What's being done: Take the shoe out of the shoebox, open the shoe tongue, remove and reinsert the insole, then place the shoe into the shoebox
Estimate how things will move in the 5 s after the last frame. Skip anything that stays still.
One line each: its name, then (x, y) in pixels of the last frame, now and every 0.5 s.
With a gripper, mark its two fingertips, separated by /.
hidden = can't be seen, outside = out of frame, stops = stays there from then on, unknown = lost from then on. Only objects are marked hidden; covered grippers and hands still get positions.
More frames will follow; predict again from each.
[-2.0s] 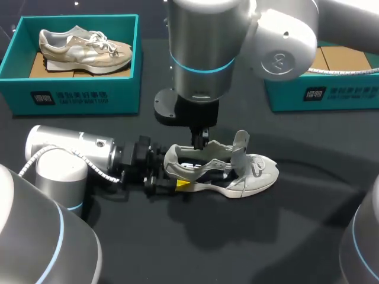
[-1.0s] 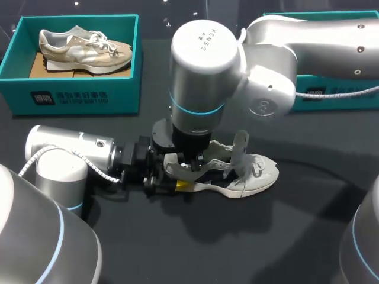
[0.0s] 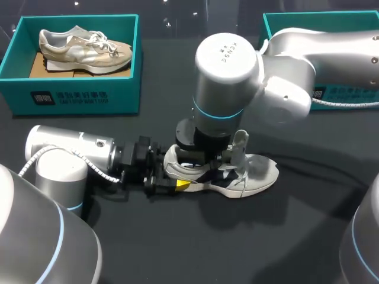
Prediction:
black and blue insole: (221, 172) (221, 172) (221, 173) (221, 172) (222, 172) (222, 170) (221, 166) (216, 163) (207, 161) (205, 159) (204, 159)
robot's right gripper: (209, 163)/(209, 163) (213, 169)/(213, 162) (210, 178)/(210, 168) (210, 180)/(210, 178) (211, 177)/(211, 176) (218, 170)/(218, 169) (219, 162)/(219, 161) (212, 158)/(212, 156) (197, 157)/(197, 155) (192, 156)/(191, 147) (194, 153)/(192, 144)

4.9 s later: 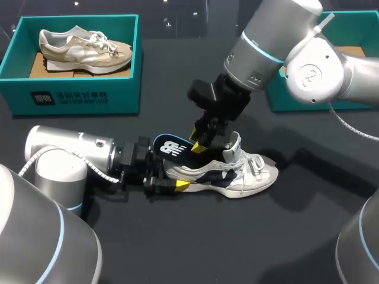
black and blue insole: (204, 159) (204, 159) (204, 159) (201, 160) (200, 141) (200, 122) (204, 105) (228, 98) (249, 99) (272, 110) (276, 133)
robot's right gripper: (194, 153)/(193, 144) (190, 155)/(188, 147) (188, 161)/(186, 154) (182, 160)/(181, 159) (169, 149)/(168, 148) (159, 130)/(159, 129) (186, 105)/(185, 104) (201, 96)/(201, 94) (233, 93)/(233, 92) (265, 102)/(264, 100) (258, 121)/(257, 120)

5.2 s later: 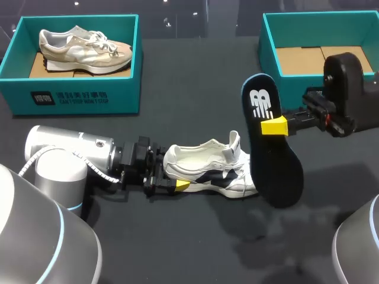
black and blue insole: (272, 144) (272, 150) (271, 153) (270, 155) stops
robot's left gripper: (190, 161)/(189, 184) (190, 161)/(189, 184) (190, 161)/(189, 184) (188, 159)/(187, 184) (178, 159)/(176, 185) (177, 157)/(174, 184) (176, 152)/(174, 178) (177, 150)/(176, 177) (177, 148)/(175, 174) (183, 141)/(181, 168) (198, 126)/(195, 153)
robot's right gripper: (260, 129)/(259, 128) (263, 138)/(262, 137) (262, 139)/(261, 138) (263, 142)/(262, 141) stops

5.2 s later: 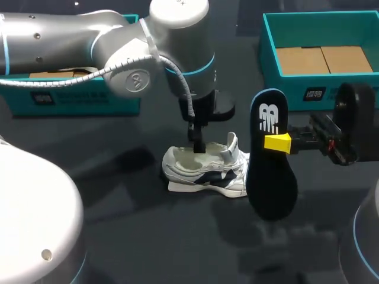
white sneaker with dark side panel: (219, 169) (219, 169) (219, 169) (217, 166) (215, 162) (211, 162) (206, 168) (200, 173) (206, 178) (211, 182) (213, 183)
robot's left gripper: (204, 127)/(202, 154) (211, 140)/(209, 162) (211, 152)/(210, 162) (210, 157)/(210, 158) (211, 145)/(210, 146) (210, 145)/(210, 145) (206, 147)/(205, 148) (209, 157)/(208, 157) (213, 164)/(212, 164) (218, 169)/(217, 169) (228, 173)/(223, 173)

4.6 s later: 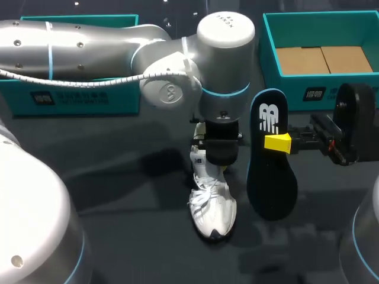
black and blue insole: (271, 157) (271, 157) (271, 157) (271, 157) (272, 156) (272, 156) (276, 149) (289, 121) (282, 110) (277, 98) (272, 95)
robot's left gripper: (219, 170)/(218, 170) (233, 172)/(223, 172) (253, 137)/(221, 147) (236, 121)/(206, 137) (236, 97)/(213, 119) (230, 86)/(216, 112) (226, 74)/(217, 101) (220, 73)/(212, 101) stops
robot's right gripper: (263, 143)/(263, 142) (263, 143)/(263, 142) (263, 143)/(263, 142) (263, 143)/(263, 142) (263, 143)/(263, 142) (263, 143)/(263, 142) (270, 136)/(269, 135) (280, 98)/(279, 98) (274, 83)/(273, 83) (267, 69)/(267, 70) (267, 69)/(267, 70)

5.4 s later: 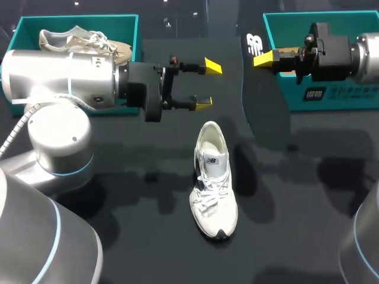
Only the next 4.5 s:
black and blue insole: (264, 92) (262, 91) (247, 93) (242, 95) (238, 93) (235, 89) (225, 90) (218, 85) (211, 80) (205, 70)
robot's left gripper: (220, 73)/(211, 101) (220, 73)/(212, 101) (224, 70)/(217, 100) (229, 78)/(227, 93) (231, 84)/(230, 92) (232, 87)/(231, 89) (217, 90)/(217, 92) (206, 92)/(205, 94) (206, 89)/(206, 92) (205, 76)/(205, 78)
robot's right gripper: (253, 64)/(253, 65) (250, 63)/(250, 64) (237, 67)/(237, 68) (228, 70)/(228, 72) (226, 71)/(226, 72) (226, 68)/(226, 71) (242, 60)/(240, 85) (253, 61)/(249, 90) stops

